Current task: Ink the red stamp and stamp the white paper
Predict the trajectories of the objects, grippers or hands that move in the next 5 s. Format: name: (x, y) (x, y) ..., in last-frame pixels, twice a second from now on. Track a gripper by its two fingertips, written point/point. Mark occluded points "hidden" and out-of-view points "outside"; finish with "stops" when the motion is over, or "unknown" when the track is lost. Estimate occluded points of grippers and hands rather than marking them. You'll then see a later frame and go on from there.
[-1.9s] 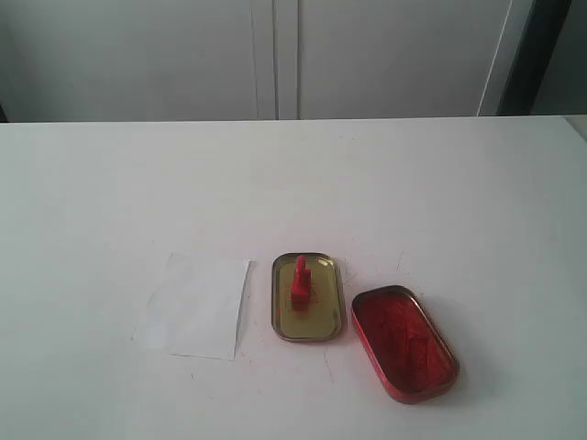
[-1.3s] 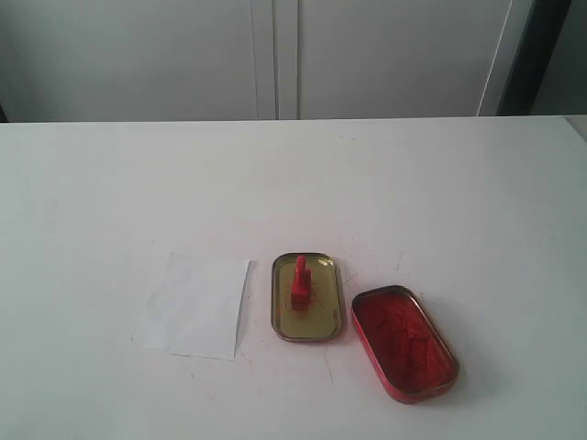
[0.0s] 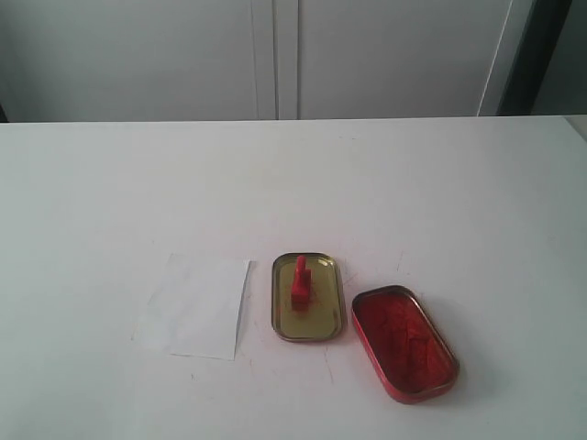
robot's right gripper: outside outside outside outside outside (567, 233)/(567, 233) (491, 236)/(491, 236) (425, 246)/(425, 246) (353, 261)/(353, 261) (306, 259)/(306, 259) (276, 255)/(276, 255)

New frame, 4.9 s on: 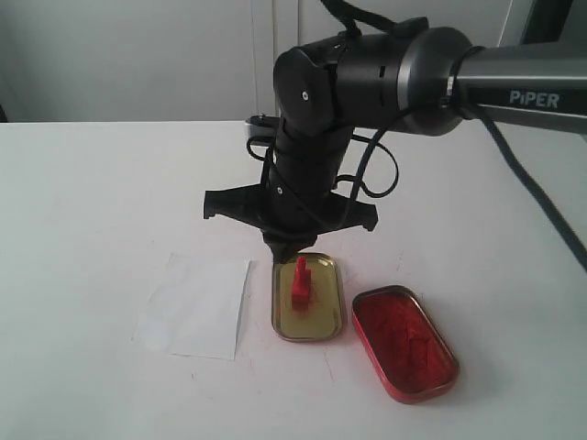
red stamp: (301, 283) (301, 283) (301, 283) (301, 284) (301, 284) (302, 285) (300, 273) (306, 263) (336, 270) (384, 291) (412, 308)
robot's right gripper: (279, 258)/(279, 258) (285, 257)/(290, 257) (284, 266)/(312, 266) (282, 248)/(310, 250) (286, 269)/(313, 270) (290, 277)/(313, 279) (298, 279)/(308, 280) (298, 254)/(308, 254) (324, 273)/(334, 271) (385, 290)/(396, 288) (409, 307)/(420, 304)

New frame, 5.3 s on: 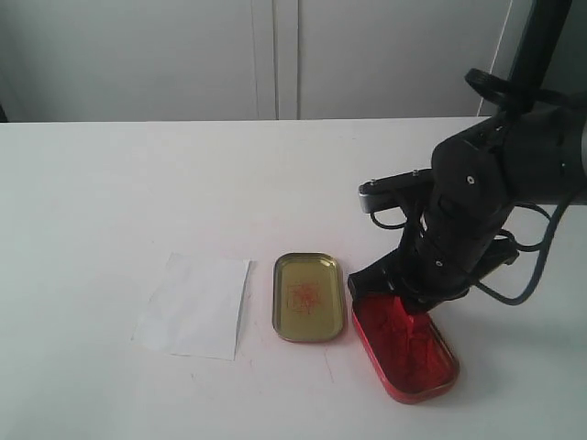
red stamp: (412, 315) (413, 324) (413, 324) (413, 324) (419, 328) (430, 335) (424, 319) (418, 306) (416, 304) (411, 299) (409, 296)
red ink pad tin: (405, 344) (405, 344) (405, 344) (405, 344) (412, 350) (424, 359) (418, 345) (410, 334) stops
robot's right gripper: (407, 309)/(418, 306) (405, 319)/(415, 316) (409, 334)/(419, 331) (410, 339)/(420, 336) (409, 331)/(419, 328) (425, 336)/(436, 333) (412, 302)/(423, 300) (412, 302)/(422, 299) (409, 298)/(419, 296) (405, 294)/(416, 292) (405, 294)/(416, 291)

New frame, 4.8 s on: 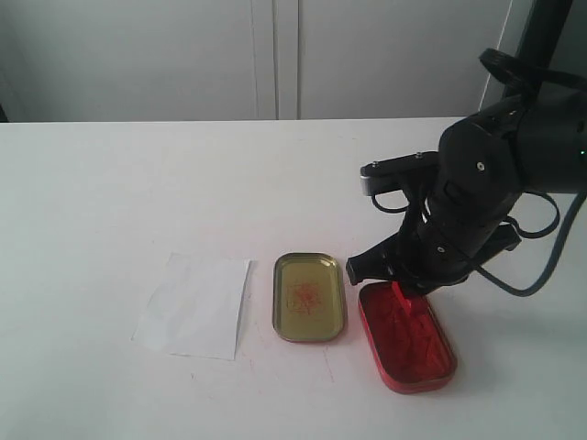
red stamp: (409, 297) (408, 294) (398, 277) (357, 257) (277, 255) (224, 272) (198, 282) (198, 289) stops
robot's right gripper: (405, 294)/(416, 291) (405, 293)/(416, 291) (395, 274)/(405, 272) (362, 250)/(373, 248) (275, 251)/(285, 248) (224, 267)/(233, 263) (194, 276)/(204, 272) (191, 279)/(201, 275) (200, 298)/(209, 294) (205, 307)/(214, 303) (205, 307)/(214, 302)

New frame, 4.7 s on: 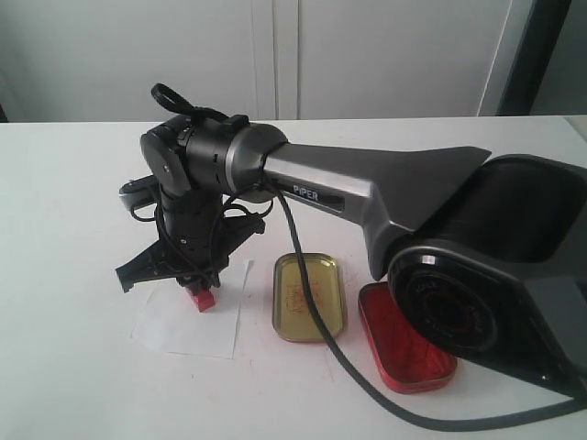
red stamp: (200, 293) (200, 293) (200, 292) (201, 285) (198, 278) (197, 274) (199, 277) (204, 284) (200, 277) (225, 253) (239, 238)
robot's right gripper: (205, 307)/(214, 303) (204, 305)/(213, 300) (200, 294)/(209, 289) (196, 280)/(205, 276) (195, 275)/(205, 270) (193, 267)/(202, 263) (195, 271)/(205, 267) (194, 287)/(204, 283) (189, 273)/(199, 270) (217, 245)/(227, 245) (248, 212)/(256, 216)

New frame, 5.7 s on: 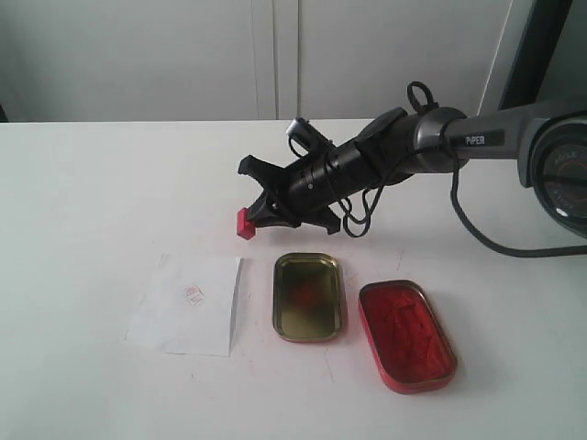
red stamp: (254, 221) (261, 228) (268, 233) stops
robot's right gripper: (245, 218)/(251, 222) (251, 223)/(260, 228) (255, 224)/(282, 239) (295, 213)/(321, 221) (381, 228)/(381, 228) (423, 224)/(423, 224) (487, 237)/(487, 237) (511, 230)/(511, 230) (552, 222)/(553, 222) outside outside

